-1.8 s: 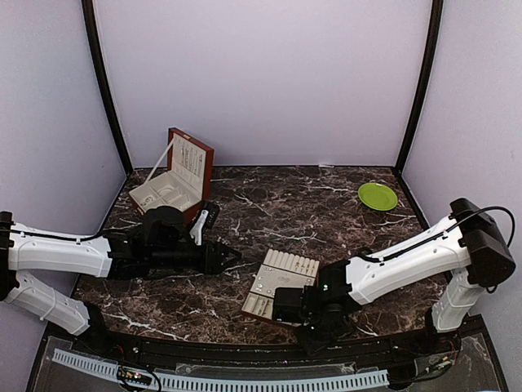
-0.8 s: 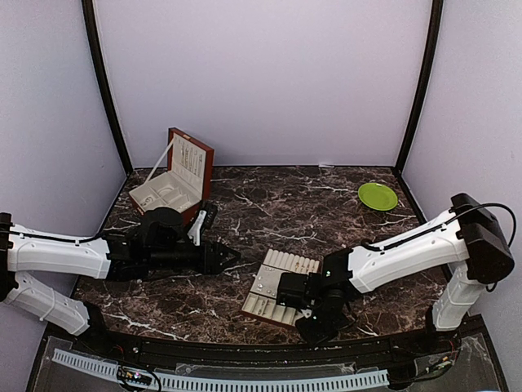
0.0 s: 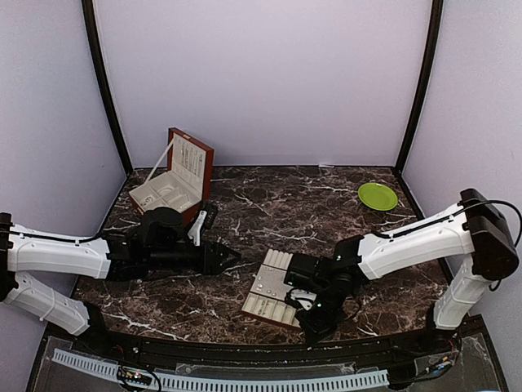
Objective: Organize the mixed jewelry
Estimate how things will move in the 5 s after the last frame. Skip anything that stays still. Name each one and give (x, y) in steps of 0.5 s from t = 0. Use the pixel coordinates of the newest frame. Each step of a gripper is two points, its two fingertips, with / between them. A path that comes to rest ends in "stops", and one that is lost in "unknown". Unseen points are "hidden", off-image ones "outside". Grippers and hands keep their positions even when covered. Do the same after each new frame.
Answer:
small stud earring: (309, 348) (307, 311) (300, 283) (297, 274) stops
robot's left gripper: (228, 254)/(240, 256) (232, 250)/(243, 254) (260, 231)/(267, 251) (286, 259)/(287, 277) (295, 267)/(296, 281) (294, 271)/(294, 283) (296, 275)/(296, 286) (297, 272)/(298, 282) (298, 274)/(298, 281) stops
robot's right gripper: (309, 344)/(309, 344) (309, 310)/(309, 310) (302, 276)/(303, 276) (300, 272)/(300, 272) stops

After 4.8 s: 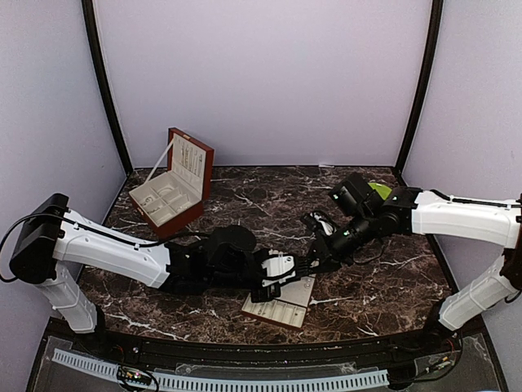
small stud earring: (297, 275) (292, 282) (281, 280) (265, 269) (260, 272) (260, 271) (259, 271) (260, 274) stops
robot's left gripper: (298, 277)/(299, 279) (294, 283)/(295, 285) (279, 277)/(279, 278) (259, 262)/(260, 262) (257, 274)/(257, 274) (260, 267)/(260, 267) (258, 268)/(258, 268) (258, 272)/(259, 272) stops
robot's right gripper: (300, 272)/(301, 272) (303, 258)/(310, 261) (312, 250)/(318, 252) (322, 240)/(332, 243) (323, 240)/(335, 243) (323, 238)/(336, 240) (323, 238)/(337, 240) (323, 239)/(336, 241) stops

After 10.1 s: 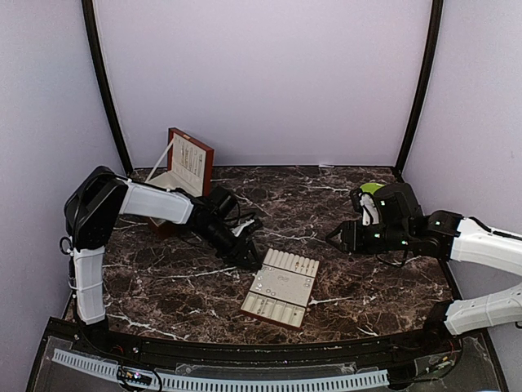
robot's left gripper: (251, 268)/(260, 267) (252, 266)/(261, 267) (254, 268)/(264, 269) (255, 269)/(262, 271) (255, 267)/(264, 270) (247, 245)/(257, 248) (202, 213)/(212, 213) (178, 208)/(189, 207) (178, 211)/(188, 211) stops
robot's right gripper: (327, 238)/(342, 240) (327, 238)/(342, 240) (327, 238)/(342, 240) (327, 240)/(342, 241) (328, 239)/(343, 241) (334, 239)/(352, 240) (350, 241)/(362, 242) (347, 245)/(355, 244) (349, 248)/(353, 247) stops

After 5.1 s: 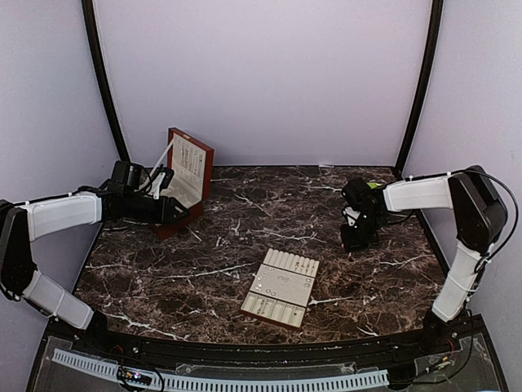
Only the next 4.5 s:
small pearl earring: (349, 253) (346, 248) (340, 244) (322, 252) (303, 268) (303, 282) (302, 295) (301, 297) stops
robot's left gripper: (179, 214)/(189, 213) (180, 212)/(190, 212) (179, 207)/(188, 207) (176, 201)/(186, 202) stops
robot's right gripper: (349, 250)/(349, 250) (345, 241)/(345, 241) (341, 238)/(342, 238) (320, 248)/(321, 248) (301, 266)/(302, 266) (302, 284)/(302, 284) (301, 290)/(301, 290) (301, 295)/(301, 295) stops

